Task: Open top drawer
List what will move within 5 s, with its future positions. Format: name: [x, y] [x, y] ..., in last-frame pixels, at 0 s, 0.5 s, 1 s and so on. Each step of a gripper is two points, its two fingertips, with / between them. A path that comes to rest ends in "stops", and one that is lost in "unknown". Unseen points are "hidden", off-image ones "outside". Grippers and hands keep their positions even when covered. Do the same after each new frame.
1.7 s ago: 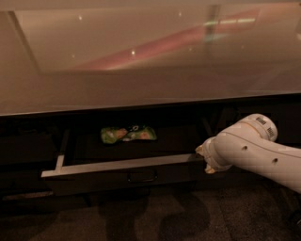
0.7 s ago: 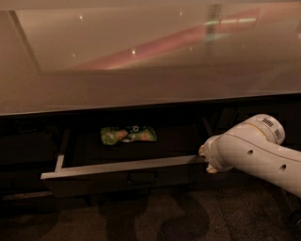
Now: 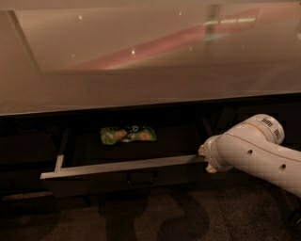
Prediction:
robot gripper: [200, 156]/[204, 161] [197, 148]/[209, 171] [193, 139]/[215, 180] [191, 132]/[220, 185] [191, 126]/[221, 182] [193, 129]/[217, 174] [200, 145]/[205, 154] [203, 145]/[206, 152] [206, 145]/[208, 150] stops

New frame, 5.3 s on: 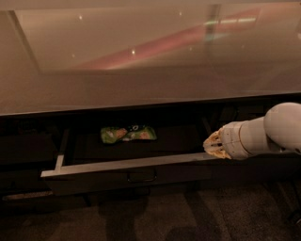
dark wooden drawer: [139, 145] [139, 145] [139, 145] [139, 148] [139, 150] [139, 152] [141, 162] [142, 171] [142, 172] stops
green chip bag: [128, 129] [128, 129] [128, 129] [128, 131] [128, 134] [128, 135] [129, 145] [129, 153] [129, 155] stops
robot gripper: [204, 145]/[205, 149] [203, 146]/[204, 150] [203, 147]/[204, 151] [198, 148]/[199, 152] [185, 151]/[186, 156] [183, 153]/[185, 158] [180, 167]/[182, 171] [179, 176]/[181, 181] [178, 173]/[180, 178] [176, 170]/[178, 175] [175, 168]/[179, 177]

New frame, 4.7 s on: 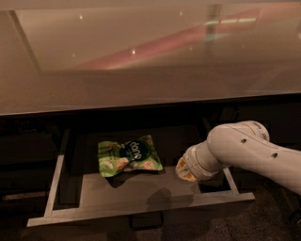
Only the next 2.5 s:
dark wooden drawer: [142, 174] [142, 174] [142, 174] [142, 175] [142, 177] [144, 192]
green chip bag: [129, 156] [129, 156] [129, 156] [129, 158] [129, 160] [130, 177]
robot gripper: [176, 169]/[178, 174] [174, 167]/[180, 178] [172, 165]/[183, 183] [169, 156]/[191, 192] [166, 148]/[198, 198] [164, 164]/[198, 219]

